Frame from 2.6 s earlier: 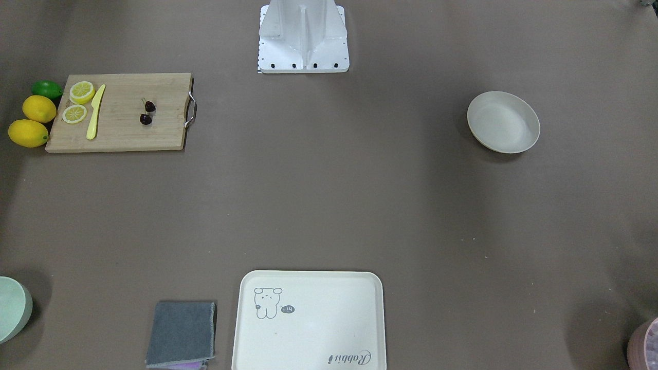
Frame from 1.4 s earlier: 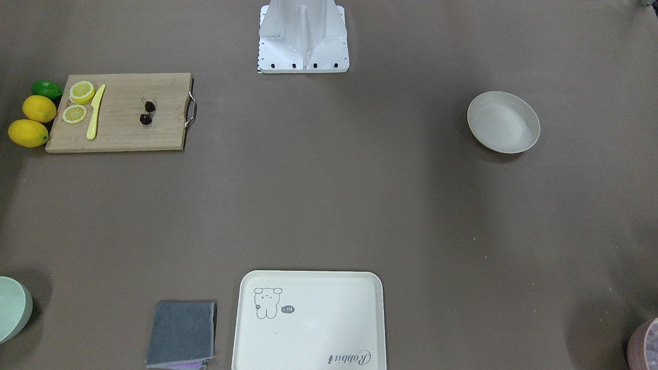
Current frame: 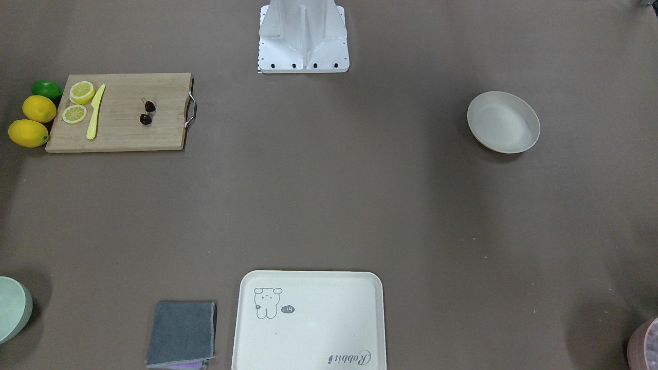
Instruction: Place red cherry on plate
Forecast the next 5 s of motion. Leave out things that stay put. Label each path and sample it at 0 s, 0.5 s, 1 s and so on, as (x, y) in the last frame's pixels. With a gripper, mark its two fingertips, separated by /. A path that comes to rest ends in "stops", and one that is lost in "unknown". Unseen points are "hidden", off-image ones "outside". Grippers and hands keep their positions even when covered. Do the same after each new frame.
cream round plate: (504, 122) (504, 122) (504, 122) (504, 122) (504, 122) (504, 122) (504, 122) (504, 122) (503, 121) (498, 118) (473, 128)
robot's left gripper: outside outside outside outside (641, 159)/(603, 150) (570, 141)/(541, 133) (551, 137)/(524, 128) (541, 137)/(523, 130) (538, 135)/(522, 129) (531, 129)/(530, 128) (527, 125)/(527, 125)

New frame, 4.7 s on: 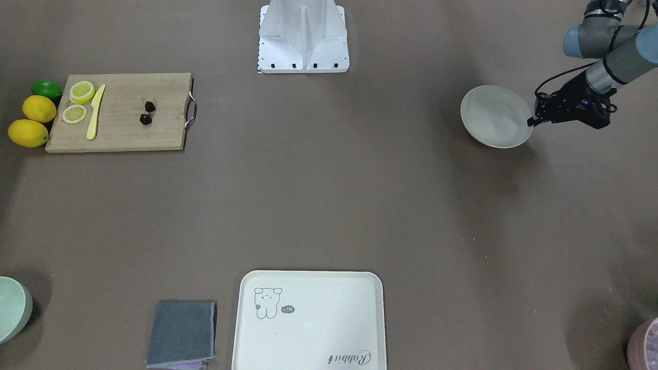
cream round plate: (497, 116) (456, 136) (415, 156) (373, 171) (321, 152) (315, 155) (309, 158) stops
robot's left gripper: (530, 125)/(529, 125) (516, 140)/(515, 139) (471, 179)/(470, 179) (415, 168)/(414, 168) (356, 146)/(355, 146) (346, 148)/(345, 148) (348, 156)/(337, 156) (370, 169)/(337, 168) (388, 184)/(352, 181) (394, 187)/(358, 184) (394, 187)/(359, 184)
robot's right gripper: outside outside outside outside (43, 144)/(5, 137) (91, 143)/(55, 137) (119, 135)/(84, 129) (153, 124)/(118, 119) (162, 112)/(127, 109) (158, 105)/(128, 102) (151, 98)/(131, 97)

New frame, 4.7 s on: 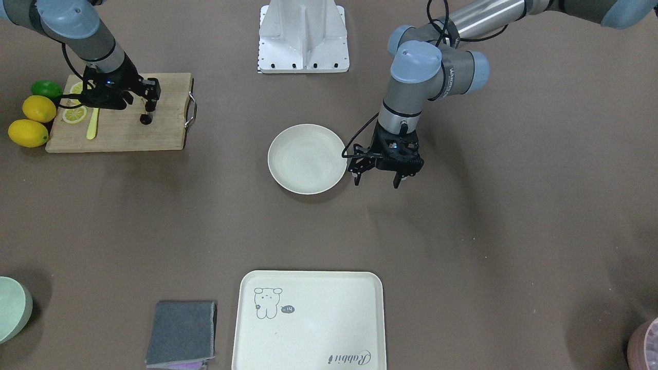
pair of dark red cherries: (147, 112) (147, 112) (145, 114) (153, 112) (214, 128) (264, 142) (304, 154) stops
robot's left gripper: (395, 187)/(359, 184) (394, 187)/(359, 184) (394, 186)/(358, 183) (394, 187)/(359, 184) (418, 194)/(381, 192) (473, 208)/(435, 208) (503, 212)/(463, 212) (513, 208)/(474, 207) (568, 199)/(526, 197) (652, 184)/(605, 178) outside
robot's right gripper: (155, 103)/(131, 101) (147, 98)/(135, 97) (141, 100)/(140, 100) (152, 98)/(151, 98) (207, 113)/(206, 113) (271, 135)/(270, 135) (300, 140)/(299, 140) (311, 142)/(292, 143) (245, 182)/(204, 183) (55, 220)/(4, 227) outside

